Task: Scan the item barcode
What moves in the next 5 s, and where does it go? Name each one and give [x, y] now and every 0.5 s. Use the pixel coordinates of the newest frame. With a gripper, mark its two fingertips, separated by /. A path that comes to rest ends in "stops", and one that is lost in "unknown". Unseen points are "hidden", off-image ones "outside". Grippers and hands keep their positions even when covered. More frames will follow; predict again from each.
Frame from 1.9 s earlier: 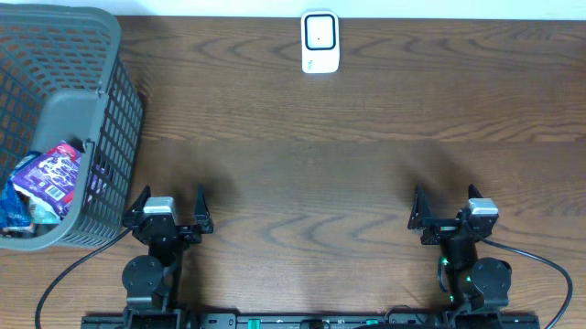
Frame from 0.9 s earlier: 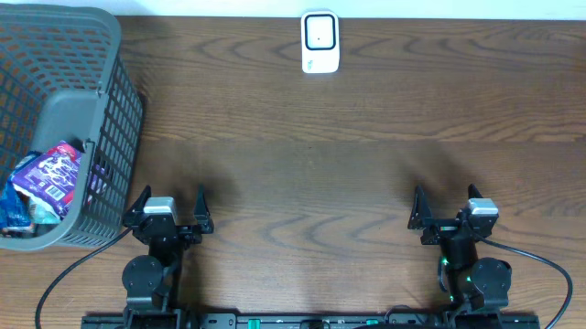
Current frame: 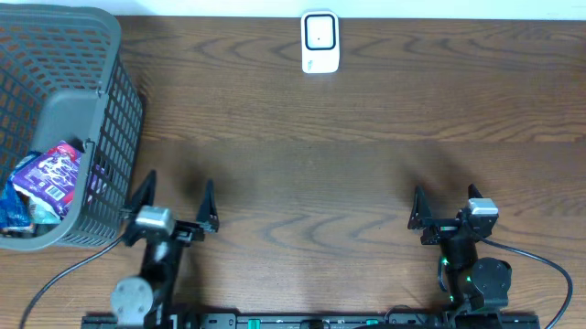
purple and red packet: [57, 178] [57, 178] [57, 178] [57, 178] [57, 178] [60, 179] [62, 179] [62, 178] [63, 178] [66, 178] [93, 110]
robot's left gripper: [155, 171]/[208, 180] [137, 109]/[200, 126] [33, 60]/[96, 41] outside [7, 214]/[32, 170] [50, 198]/[55, 190] [36, 167]/[36, 165] outside [41, 204]/[61, 167] [68, 182]/[70, 179] outside

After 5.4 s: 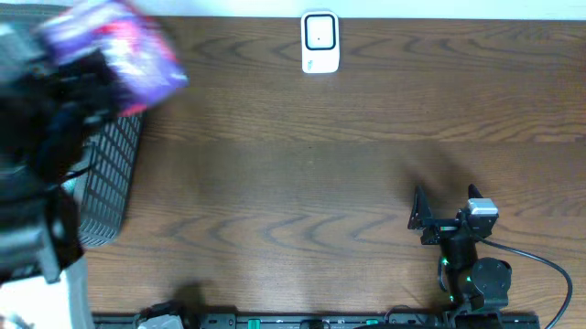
purple and red packet: [114, 55] [258, 94] [327, 136] stops
teal packet: hidden hidden [52, 196] [53, 196] [55, 192] [57, 188] [59, 186] [60, 186] [60, 186] hidden hidden
robot's left gripper: [117, 56]/[121, 54] [293, 96]/[297, 96] [274, 98]/[303, 97] outside/[15, 84] [24, 214]/[37, 182] [54, 217]/[67, 192] [63, 198]/[64, 197] [9, 133]/[22, 114] [39, 181]/[71, 154] [64, 190]/[85, 176] [76, 179]/[78, 178]

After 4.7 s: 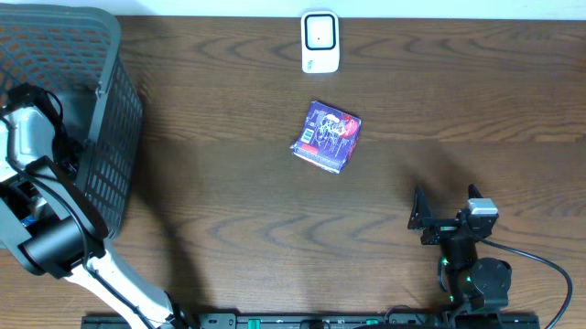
teal packet: hidden hidden [62, 65] [240, 67] [281, 123] [285, 132] stops
robot's left gripper: [69, 185]/[75, 182] [65, 137]/[67, 135] [57, 58]/[60, 57] [253, 80]/[256, 80] [280, 126]/[283, 126] [291, 133]/[311, 131] [55, 76]/[80, 56] [4, 177]/[23, 157] [24, 184]/[43, 170] [17, 181]/[30, 174] [10, 194]/[42, 173]

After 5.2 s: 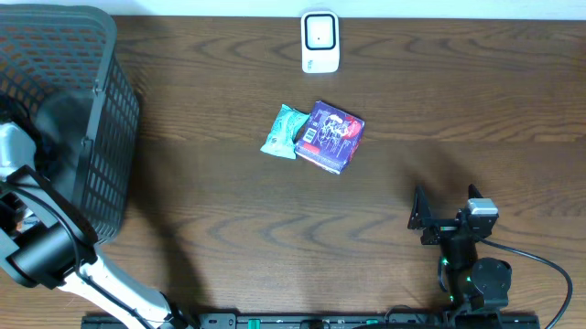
purple and red packet: [330, 137] [330, 137] [330, 137] [330, 137] [335, 137] [341, 137] stops
teal packet: [285, 132] [285, 132] [285, 132] [285, 132] [292, 135] [299, 137] stops
long blue snack packet: hidden [48, 137] [77, 71] [223, 73] [259, 105] [286, 131] [279, 134] stops
small orange packet: hidden [50, 210] [50, 210] [50, 210] [50, 210] [50, 210] [50, 210] [50, 210] hidden hidden [29, 175]
robot's left gripper: [24, 193]/[27, 191] [33, 150]/[34, 148] [59, 86]/[61, 85] [196, 77]/[198, 76] [241, 118]/[242, 117] [287, 141]/[298, 135] [165, 83]/[204, 58] outside/[6, 146] [38, 216]/[61, 179] [60, 202]/[61, 200] [17, 149]/[18, 146]

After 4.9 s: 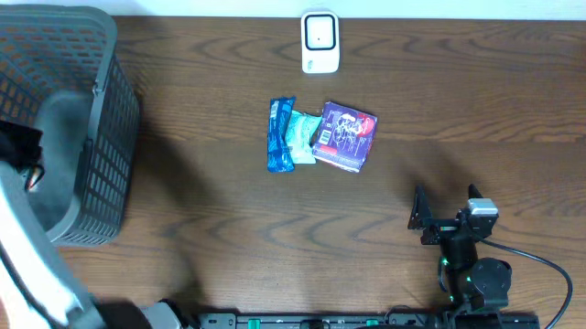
purple and red packet: [344, 136] [344, 136] [344, 136] [344, 136] [344, 136] [344, 136] [344, 136] [344, 136] [344, 136] [351, 132] [381, 117]
small orange packet: [29, 175] hidden hidden [251, 152] [246, 157] stops
robot's left gripper: [27, 160]/[28, 158] [132, 94]/[135, 94] [268, 105]/[270, 105] [243, 123]/[280, 124] [134, 131]/[182, 116] stops
robot's right gripper: [418, 186]/[466, 185] [418, 186]/[466, 185] [418, 186]/[466, 185] [418, 186]/[466, 185] [418, 182]/[464, 177] [440, 168]/[489, 148] [389, 134]/[428, 127] [365, 136]/[388, 142] [366, 131]/[384, 142] [366, 142]/[366, 142] [416, 116]/[416, 116]

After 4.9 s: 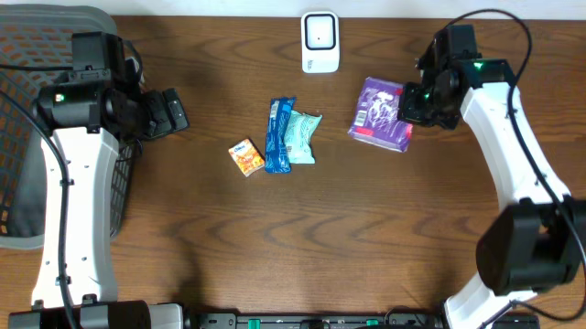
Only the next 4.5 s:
purple and red packet: [382, 114] [380, 129] [375, 138] [366, 139] [357, 141] [356, 142] [360, 107] [331, 22] [333, 23] [344, 21]
robot's right gripper: [405, 114]/[405, 114] [436, 119]/[436, 119] [352, 134]/[372, 132] [359, 83]/[407, 83] [367, 119]/[394, 117] [370, 144]/[371, 144] [373, 101]/[373, 101] [339, 30]/[339, 30] stops

